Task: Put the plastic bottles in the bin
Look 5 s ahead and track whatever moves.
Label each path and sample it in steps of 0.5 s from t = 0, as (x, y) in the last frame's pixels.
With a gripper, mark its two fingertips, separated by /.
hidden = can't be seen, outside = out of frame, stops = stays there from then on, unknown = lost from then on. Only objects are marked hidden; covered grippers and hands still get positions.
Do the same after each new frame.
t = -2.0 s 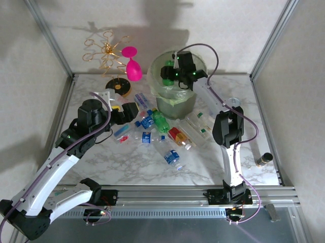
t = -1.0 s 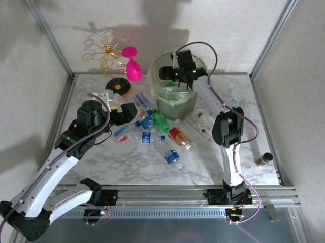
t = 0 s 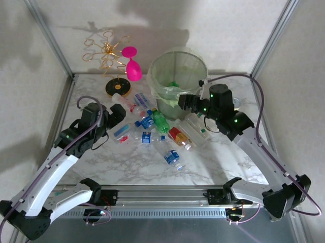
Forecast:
clear bottle with light blue and pink label: (126, 132) (126, 132) (126, 132) (126, 132) (126, 130) (123, 126) (118, 122) (116, 117) (123, 103) (143, 93) (157, 95)
blue-label water bottle with white cap: (145, 120) (145, 120) (145, 120) (145, 120) (145, 120) (144, 119) (141, 120) stops
robot's left gripper: (105, 121)/(120, 109) (112, 135)/(119, 117) (123, 136)/(124, 119) (122, 138)/(121, 122) (121, 138)/(121, 127) (121, 134)/(121, 123) (113, 128)/(113, 118) (108, 122)/(109, 113) (113, 105)/(116, 98) (138, 92)/(142, 89) (154, 90)/(156, 89)
robot's right gripper: (180, 98)/(191, 98) (187, 102)/(199, 104) (194, 105)/(206, 107) (204, 107)/(217, 109) (200, 108)/(213, 110) (199, 108)/(213, 110) (201, 107)/(214, 110) (197, 109)/(210, 110) (184, 109)/(196, 107) (171, 104)/(182, 99) (164, 102)/(175, 96)

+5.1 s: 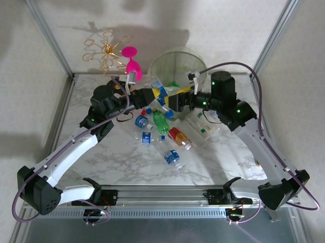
clear bottle with light blue and pink label: (159, 95) (165, 100) (167, 101) (172, 92) (183, 63) (187, 71) (186, 75) hidden (184, 85) stops
robot's left gripper: (157, 92)/(159, 91) (162, 95)/(163, 96) (166, 98)/(166, 99) (160, 92)/(164, 94) (136, 90)/(148, 88) (132, 93)/(144, 90) (130, 94)/(142, 90) (128, 94)/(141, 90) (128, 94)/(140, 90) (120, 95)/(132, 88) (132, 95)/(142, 89)
robot's right gripper: (166, 100)/(176, 94) (169, 110)/(171, 105) (169, 108)/(169, 106) (174, 100)/(175, 99) (184, 63)/(191, 64) (182, 74)/(190, 75) (181, 76)/(189, 78) (178, 77)/(192, 80) (180, 67)/(195, 70) (195, 70)/(209, 72) (196, 80)/(210, 81)

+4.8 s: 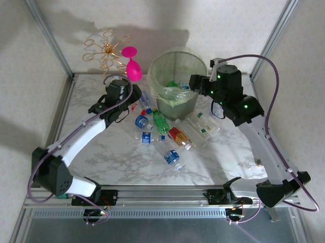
square clear bottle with blue cap: (145, 101) (145, 101) (145, 101) (146, 101) (147, 101) (145, 100) (141, 99) (135, 98) (144, 100) (153, 102) (161, 103)
robot's left gripper: (126, 96)/(136, 89) (134, 98)/(145, 93) (137, 97)/(148, 92) (138, 99)/(148, 95) (138, 100)/(147, 97) (138, 101)/(145, 98) (134, 95)/(142, 92) (128, 97)/(135, 92) (127, 98)/(133, 94) (152, 96)/(154, 97) (163, 98)/(162, 99)
robot's right gripper: (193, 78)/(207, 79) (199, 81)/(212, 82) (199, 84)/(212, 85) (198, 83)/(211, 84) (197, 84)/(210, 85) (197, 84)/(210, 85) (200, 84)/(213, 85) (198, 87)/(210, 88) (185, 91)/(195, 92) (172, 91)/(179, 90) (173, 92)/(172, 89)

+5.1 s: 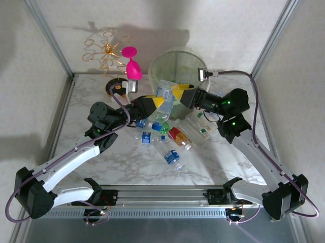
square clear bottle with blue cap: (163, 103) (168, 102) (178, 77) (183, 65) (181, 72) (176, 82) (174, 86) hidden hidden hidden (176, 93)
robot's left gripper: (164, 98)/(163, 100) (169, 97)/(168, 98) (163, 92)/(168, 94) (136, 90)/(149, 90) (133, 96)/(147, 97) (133, 97)/(147, 98) (133, 97)/(147, 97) (127, 96)/(142, 96) (125, 96)/(140, 95) (113, 98)/(126, 90) (123, 118)/(132, 107)
robot's right gripper: (173, 92)/(172, 88) (171, 92)/(171, 89) (176, 84)/(177, 83) (187, 46)/(194, 46) (178, 62)/(186, 62) (168, 80)/(175, 79) (164, 79)/(175, 79) (162, 84)/(173, 82) (163, 82)/(175, 80) (180, 83)/(193, 81) (188, 104)/(201, 103)

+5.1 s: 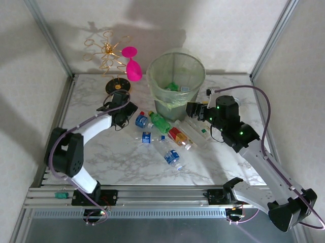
blue-label water bottle with white cap: (138, 119) (138, 119) (139, 118) (134, 106) (132, 101) (144, 105) (144, 106) (156, 93) (174, 76) (175, 79) (177, 83)
robot's left gripper: (125, 120)/(133, 109) (131, 121)/(137, 113) (132, 119)/(137, 112) (126, 105)/(131, 98) (126, 95)/(131, 90) (142, 98)/(147, 95) (142, 97)/(146, 95) (135, 96)/(144, 94) (126, 99)/(138, 97) stops
robot's right gripper: (188, 104)/(202, 103) (190, 102)/(203, 101) (192, 102)/(205, 102) (190, 102)/(203, 101) (159, 119)/(170, 114) (145, 113)/(155, 108) (147, 109)/(151, 107) (155, 102)/(158, 101) (188, 62)/(195, 64) (181, 71)/(190, 71) (175, 80)/(186, 80)

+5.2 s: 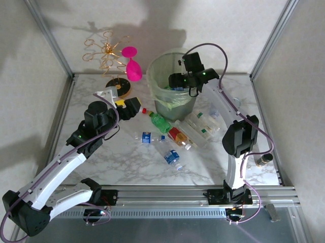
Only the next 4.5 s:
clear Pepsi bottle: (149, 138) (149, 138) (149, 138) (149, 138) (149, 138) (150, 138) (141, 127) (134, 113) (142, 107) (150, 110)
robot's left gripper: (124, 100)/(137, 98) (121, 100)/(134, 97) (121, 120)/(132, 106) (130, 138)/(137, 122) (137, 143)/(143, 129) (141, 142)/(145, 132) (137, 134)/(140, 125) (122, 115)/(127, 107) (131, 102)/(137, 99) (143, 102)/(147, 102)
robot's right gripper: (173, 82)/(186, 81) (175, 71)/(189, 71) (191, 78)/(205, 79) (200, 89)/(214, 90) (202, 89)/(216, 90) (204, 90)/(218, 91) (205, 91)/(219, 92) (197, 94)/(210, 93) (174, 104)/(184, 100) (159, 113)/(165, 107)

